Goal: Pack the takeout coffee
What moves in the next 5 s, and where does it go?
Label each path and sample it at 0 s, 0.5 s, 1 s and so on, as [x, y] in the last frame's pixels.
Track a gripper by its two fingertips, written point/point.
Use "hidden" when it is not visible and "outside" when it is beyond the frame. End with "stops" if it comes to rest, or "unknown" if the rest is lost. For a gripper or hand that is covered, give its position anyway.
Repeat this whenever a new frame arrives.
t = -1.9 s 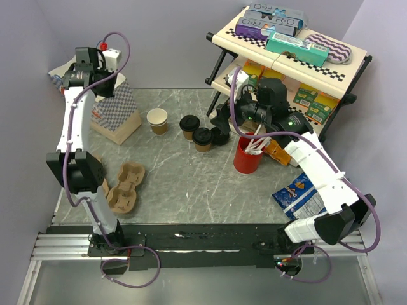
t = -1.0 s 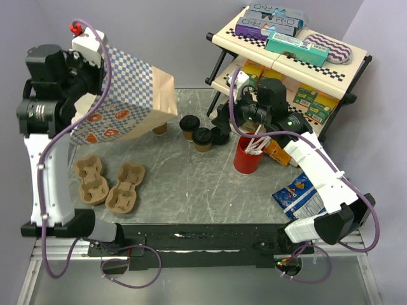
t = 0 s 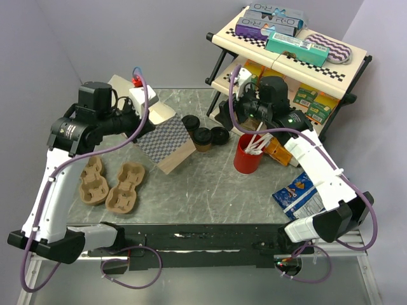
checkered paper bag: [153, 127] [152, 125] [170, 144] [191, 161] [205, 184] [207, 188] [207, 189] [209, 188] stops
robot's left gripper: [155, 127]/[155, 127] [138, 103]/[138, 103] [150, 126]/[150, 126] [167, 132]/[172, 144] [163, 107]/[174, 128] [137, 137]/[152, 151] [126, 142]/[144, 152] [132, 139]/[149, 148] [128, 139]/[146, 147] [122, 144]/[140, 153] [121, 155]/[134, 168]
robot's right gripper: [216, 117]/[232, 100] [217, 116]/[233, 100] [216, 116]/[232, 100] [218, 118]/[234, 102] [220, 118]/[236, 103] [212, 153]/[221, 134] [216, 152]/[227, 134] [234, 174]/[243, 156] [229, 175]/[236, 164] [231, 160]/[231, 160] [225, 156]/[225, 156]

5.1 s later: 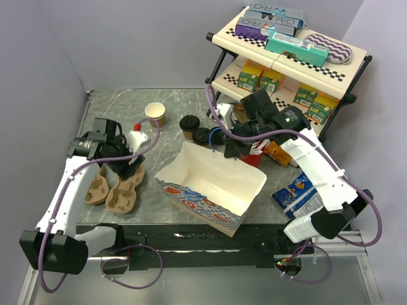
checkered paper bag: [211, 189] [213, 186] [213, 186] [213, 186] [213, 185] [215, 181] [217, 177] [218, 175] [218, 175] stops
brown pulp cup carrier: [126, 187] [126, 187] [126, 187] [126, 187] [126, 185] [127, 161] [129, 137] [140, 117] [172, 115] [194, 138] [208, 158]
robot's left gripper: [122, 161]/[134, 174] [120, 183]/[133, 190] [121, 181]/[134, 185] [122, 181]/[132, 185] [122, 184]/[132, 187] [122, 184]/[129, 187] [122, 141]/[129, 145] [137, 114]/[143, 121] [167, 114]/[171, 124] [191, 137]/[191, 148] [204, 152]/[201, 162]
robot's right gripper: [225, 155]/[225, 155] [227, 152]/[227, 152] [227, 152]/[227, 152] [227, 151]/[227, 151] [227, 151]/[227, 151] [228, 150]/[228, 150] [228, 144]/[228, 144] stops

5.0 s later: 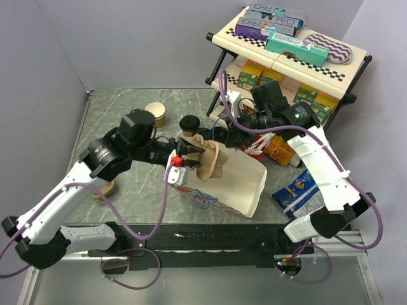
brown pulp cup carrier: [208, 158] [214, 165] [216, 168] [213, 170] [213, 174] [215, 176] [217, 178] [215, 179] hidden hidden hidden
robot's left gripper: [204, 152]/[201, 162] [211, 161]/[207, 169] [216, 165]/[211, 172] [216, 167]/[212, 174] [215, 173]/[210, 179] [214, 170]/[210, 177] [216, 170]/[212, 177] [210, 171]/[208, 178] [211, 174]/[208, 181] [211, 178]/[208, 185] [214, 176]/[208, 189]

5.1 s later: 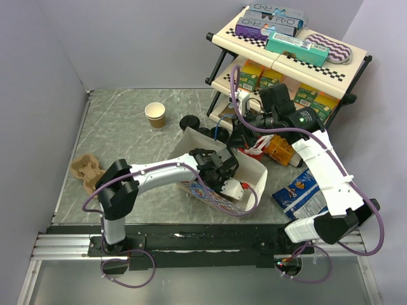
checkered paper bag: [219, 172] [223, 172] [224, 179] [225, 182] [231, 184] [233, 183] [234, 182] stops
robot's left gripper: [214, 176]/[208, 190] [216, 173]/[208, 190] [220, 162]/[213, 182] [194, 108]/[200, 135] [174, 105]/[187, 122] [184, 103]/[198, 114] [185, 115]/[199, 123] [185, 116]/[199, 123] stops
robot's right gripper: [227, 145]/[227, 145] [228, 143]/[228, 143] [231, 150]/[231, 150] [237, 156]/[237, 156] [248, 158]/[248, 158] [247, 157]/[247, 157] [246, 158]/[246, 158] [243, 155]/[243, 155] stops

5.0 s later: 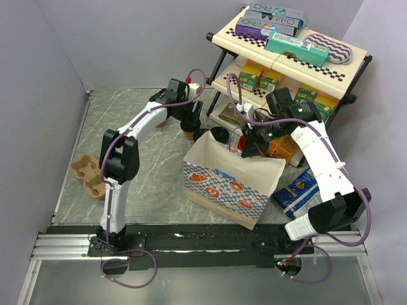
checkered paper bag: [233, 180] [233, 180] [233, 180] [231, 181] [228, 185] [229, 186] [231, 187] [232, 194] [236, 196] stops
brown pulp cup carrier: hidden hidden hidden hidden [224, 196] [225, 194] [227, 189] [229, 188] hidden hidden [229, 195]
coffee cup with black lid: [190, 128] [188, 128] [178, 129] [175, 129] [186, 135] [212, 160] [230, 174] [239, 187] [245, 194] hidden hidden
robot's left gripper: [186, 119]/[199, 124] [184, 118]/[196, 124] [175, 116]/[188, 125] [155, 101]/[169, 116] [178, 120]/[184, 144] [207, 145]/[205, 171] [231, 166]/[223, 188] [243, 179]/[233, 200] [247, 185]/[238, 205] [250, 189]/[241, 208] [251, 183]/[245, 202]
robot's right gripper: [242, 155]/[242, 155] [242, 156]/[242, 156] [241, 157]/[241, 157] [236, 153]/[236, 153] [235, 155]/[235, 155] [235, 153]/[235, 153] [234, 151]/[234, 151] [237, 161]/[237, 161] [238, 170]/[238, 170] stops

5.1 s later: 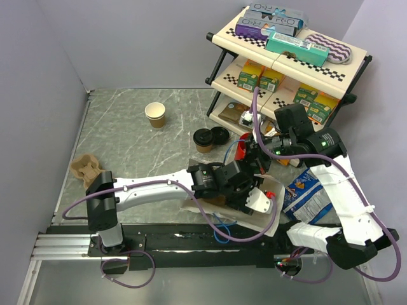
checkered paper bag: [235, 197] [235, 194] [236, 190] [240, 184] [242, 179] [242, 178] [240, 179] [238, 182] [239, 183] [240, 184] [240, 189]
robot's left gripper: [251, 184]/[245, 202] [254, 183]/[247, 201] [253, 186]/[244, 203] [255, 185]/[245, 201] [255, 186]/[246, 202] [254, 185]/[245, 201] [255, 182]/[245, 202] [254, 183]/[242, 204] [253, 179]/[240, 200] [244, 178]/[233, 201] [244, 174]/[233, 197]
robot's right gripper: [237, 171]/[237, 171] [235, 168]/[235, 168] [235, 165]/[235, 165] [238, 160]/[238, 160] [244, 154]/[244, 154] [245, 151]/[245, 151] [241, 153]/[241, 153] [240, 154]/[240, 154] [242, 156]/[242, 156] [245, 162]/[245, 162] [245, 170]/[245, 170]

